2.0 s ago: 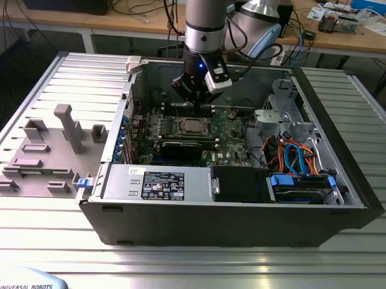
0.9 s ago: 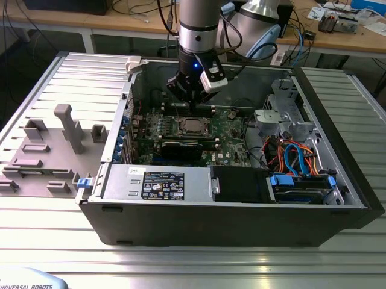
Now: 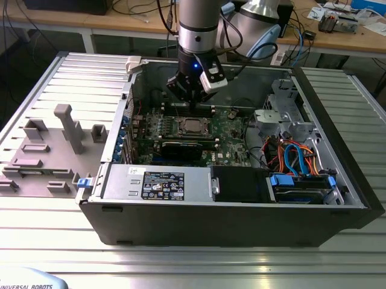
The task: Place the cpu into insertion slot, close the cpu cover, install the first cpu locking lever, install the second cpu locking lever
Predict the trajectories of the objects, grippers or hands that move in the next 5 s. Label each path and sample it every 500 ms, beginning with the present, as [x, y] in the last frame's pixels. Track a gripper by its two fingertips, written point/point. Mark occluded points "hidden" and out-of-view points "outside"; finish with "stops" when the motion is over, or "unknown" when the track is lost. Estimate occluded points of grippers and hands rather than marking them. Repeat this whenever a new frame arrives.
gripper: [191, 112]/[191, 112] [189, 112]/[189, 112] [189, 112]/[189, 112] [189, 112]/[189, 112] [189, 112]/[189, 112] [186, 112]/[186, 112] [181, 112]/[181, 112] [177, 112]/[177, 112] [171, 111]/[171, 111] stops

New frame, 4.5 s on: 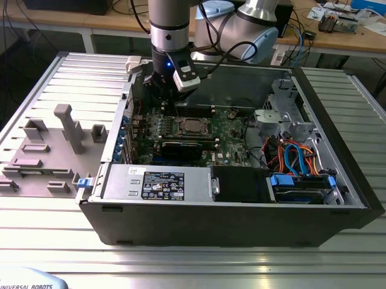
gripper: [171, 111]/[171, 111] [171, 111]/[171, 111] [169, 111]/[169, 111] [168, 111]/[167, 111] [168, 108]/[168, 108] [168, 105]/[168, 105] [168, 104]/[168, 104] [168, 104]/[168, 104] stops

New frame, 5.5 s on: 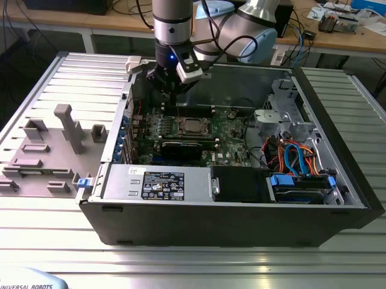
metal CPU locking lever: [178, 109] [180, 109] [182, 109] [185, 110] [188, 111] stops
gripper: [173, 104]/[173, 104] [175, 105]/[175, 105] [178, 105]/[178, 105] [181, 105]/[181, 105] [181, 105]/[181, 105] [181, 103]/[181, 103] [181, 103]/[181, 103] [181, 103]/[181, 103] [182, 103]/[181, 103] [185, 104]/[185, 104] [188, 106]/[188, 106]

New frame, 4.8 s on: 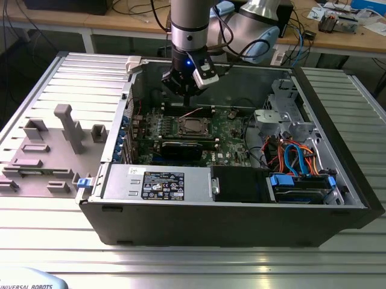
gripper: [186, 105]/[186, 105] [189, 108]/[188, 108] [190, 109]/[189, 109] [192, 109]/[192, 109] [193, 110]/[193, 110] [195, 110]/[195, 110] [196, 111]/[196, 111] [197, 112]/[197, 112] [198, 114]/[197, 114] stops

